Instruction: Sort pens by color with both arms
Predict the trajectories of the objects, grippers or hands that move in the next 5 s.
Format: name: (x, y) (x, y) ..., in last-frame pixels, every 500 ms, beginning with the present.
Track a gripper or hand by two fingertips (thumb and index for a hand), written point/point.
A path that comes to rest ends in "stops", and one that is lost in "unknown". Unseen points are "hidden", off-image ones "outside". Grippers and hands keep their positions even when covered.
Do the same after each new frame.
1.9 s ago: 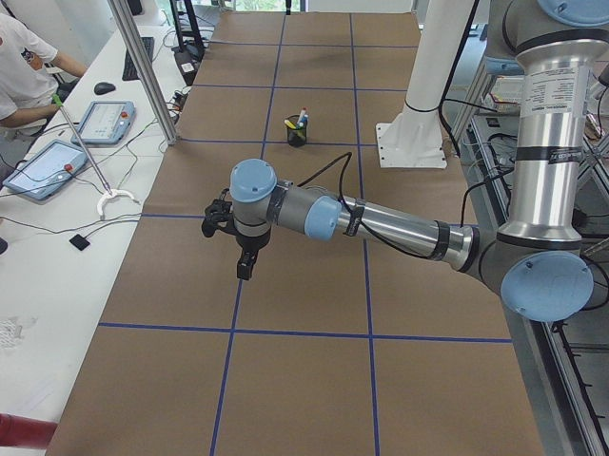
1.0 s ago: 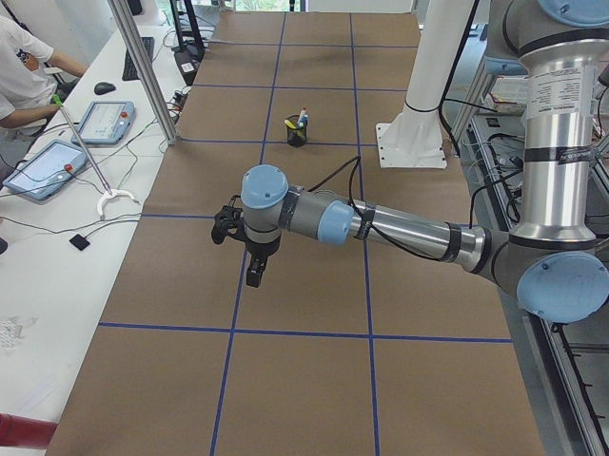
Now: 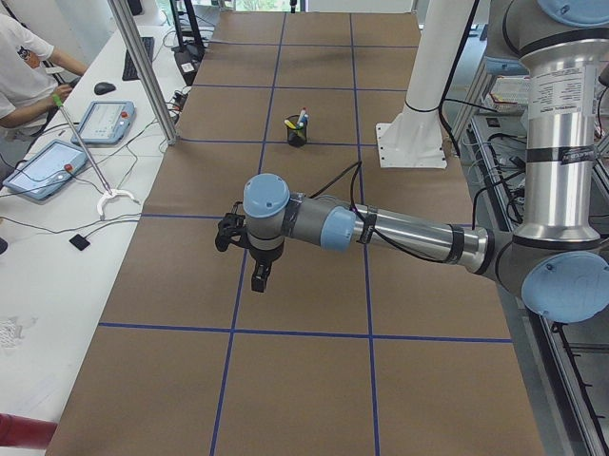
hand on the left: (65, 88)/(73, 88) (88, 86)/(98, 87) (98, 83)/(110, 86) (84, 83)/(95, 86) (69, 82)/(80, 86) (59, 83)/(68, 87) (58, 89)/(67, 92) (58, 94)/(65, 97) stops
robot's right gripper: (294, 15)/(294, 7) (295, 17)/(293, 10) (291, 27)/(291, 21) (286, 45)/(291, 42) (291, 71)/(301, 70) (307, 92)/(320, 91) (305, 103)/(319, 102) (303, 108)/(319, 108) (300, 114)/(315, 114) (300, 118)/(313, 118) (301, 120)/(311, 119)

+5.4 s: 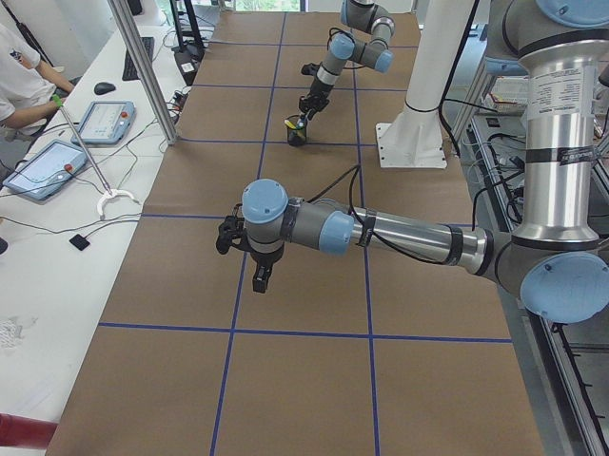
blue marker: (299, 126) (298, 126) (298, 126) (298, 126) (298, 119) (292, 112) (266, 109) (240, 106) (226, 107) (224, 111) (223, 116)
robot's left gripper: (263, 286)/(272, 255) (262, 285)/(272, 254) (262, 285)/(272, 254) (262, 285)/(272, 254) (262, 285)/(272, 254) (262, 285)/(272, 254) (262, 285)/(272, 254) (262, 285)/(272, 254) (263, 282)/(273, 252) (264, 279)/(274, 248) (255, 261)/(263, 231)
robot's right gripper: (302, 120)/(309, 120) (304, 120)/(307, 120) (303, 120)/(307, 119) (302, 119)/(306, 119) (302, 116)/(305, 116) (304, 100)/(307, 99) (289, 81)/(292, 81) (246, 92)/(249, 92) (227, 100)/(230, 100) (222, 100)/(229, 101) (224, 94)/(240, 96)

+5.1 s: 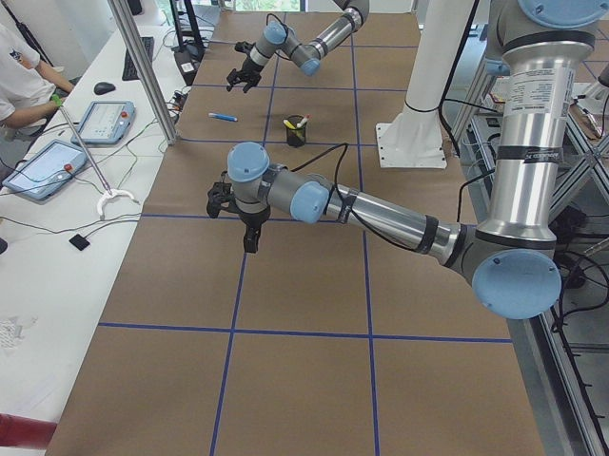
hand on the left: (57, 99)/(64, 102) (57, 99)/(64, 102) (57, 99)/(64, 102) (57, 99)/(64, 102) (57, 99)/(64, 102) (57, 99)/(64, 102) (57, 99)/(64, 102) (57, 99)/(64, 102) (59, 95)/(66, 97) (61, 91)/(70, 92) (62, 89)/(71, 89)
robot's left gripper: (254, 248)/(261, 219) (265, 183)/(261, 161) (297, 133)/(287, 115) (309, 123)/(297, 108) (311, 124)/(298, 108) (313, 125)/(301, 110) (313, 122)/(305, 113) (313, 121)/(307, 114) stops
robot's right gripper: (230, 91)/(245, 92) (245, 73)/(258, 72) (253, 67)/(264, 63) (264, 57)/(272, 52) stops

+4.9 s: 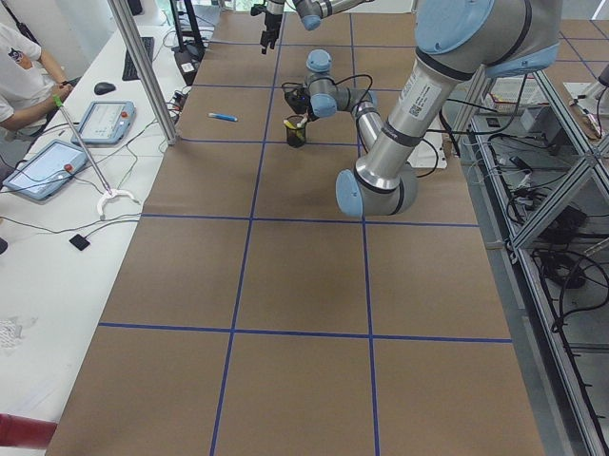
white marker with red cap: (297, 127) (292, 114) (287, 100) (264, 101) (224, 116) (214, 124) (216, 127) (219, 129) (219, 132) hidden hidden
hand on the left: (63, 87)/(72, 87) (61, 92)/(69, 93) (58, 97)/(65, 99) stops
robot's left gripper: (309, 121)/(304, 115) (306, 117)/(304, 114) (299, 94)/(297, 90) (269, 95)/(267, 91) (234, 112)/(232, 109) (225, 122)/(223, 118) (227, 126)/(225, 123) (231, 124)/(224, 108) (224, 130)/(214, 108) (215, 152)/(204, 129) (218, 170)/(206, 145)
robot's right gripper: (265, 55)/(273, 50) (265, 55)/(273, 50) (265, 55)/(273, 50) (264, 55)/(271, 50) (264, 56)/(271, 51) (264, 57)/(272, 51) (265, 57)/(272, 52) (262, 67)/(271, 63) (268, 99)/(280, 97) (271, 109)/(286, 107) (281, 127)/(295, 118)

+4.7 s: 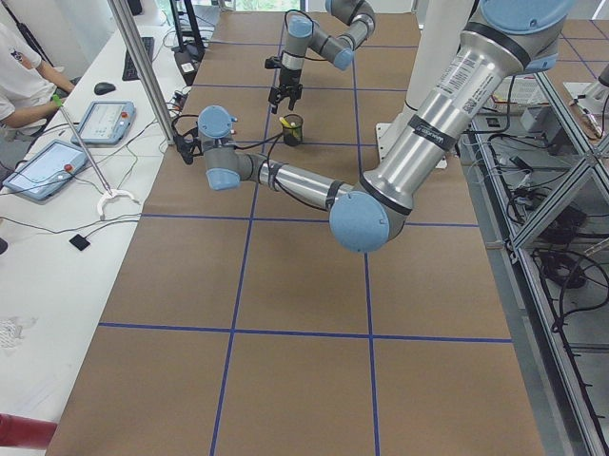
green highlighter: (293, 130) (293, 130) (293, 130) (293, 130) (293, 130) (293, 130) (293, 130) (293, 130) (288, 116) (281, 97) (254, 92)
robot's left gripper: (216, 164)/(204, 140) (220, 171)/(208, 146) (223, 173)/(211, 148) (224, 174)/(212, 149) (225, 174)/(213, 149) (226, 177)/(214, 152) (226, 178)/(214, 152) (226, 178)/(214, 153) (227, 179)/(214, 154) (227, 179)/(214, 154) (231, 186)/(219, 161)
robot's right gripper: (277, 117)/(292, 113) (286, 131)/(297, 118) (295, 132)/(300, 117) (297, 131)/(299, 118) (297, 130)/(297, 117) (296, 131)/(296, 118) (294, 131)/(294, 123) (293, 129)/(293, 124) (290, 121)/(290, 117) (277, 91)/(278, 87) (247, 82)/(248, 79)

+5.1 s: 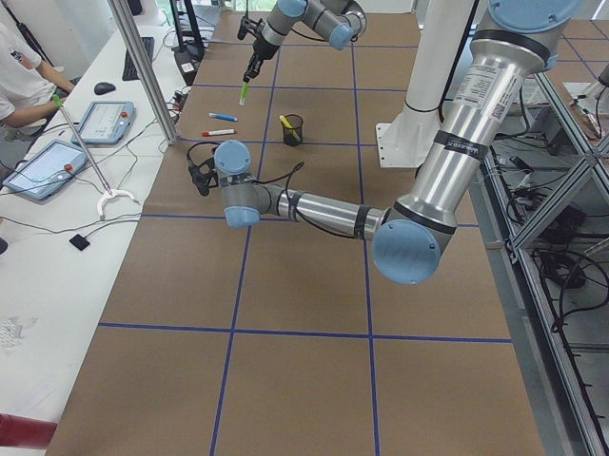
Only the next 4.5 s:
green highlighter: (245, 91) (235, 107) (225, 122) (219, 134) (223, 136) stops
robot's left gripper: (236, 191)/(225, 166) (254, 193)/(244, 166) (260, 193)/(250, 166) (260, 193)/(251, 166) (260, 193)/(250, 166) (258, 168)/(246, 142) (267, 126)/(253, 103) (279, 106)/(263, 90) (285, 98)/(274, 82) (279, 97)/(277, 83)
robot's right gripper: (239, 85)/(240, 82) (216, 101)/(217, 98) (216, 120)/(217, 117) (223, 130)/(224, 127) (221, 130)/(223, 123) (224, 109)/(226, 97) (248, 73)/(250, 67) (264, 61)/(268, 56) (270, 62)/(273, 56) (271, 62)/(274, 57)

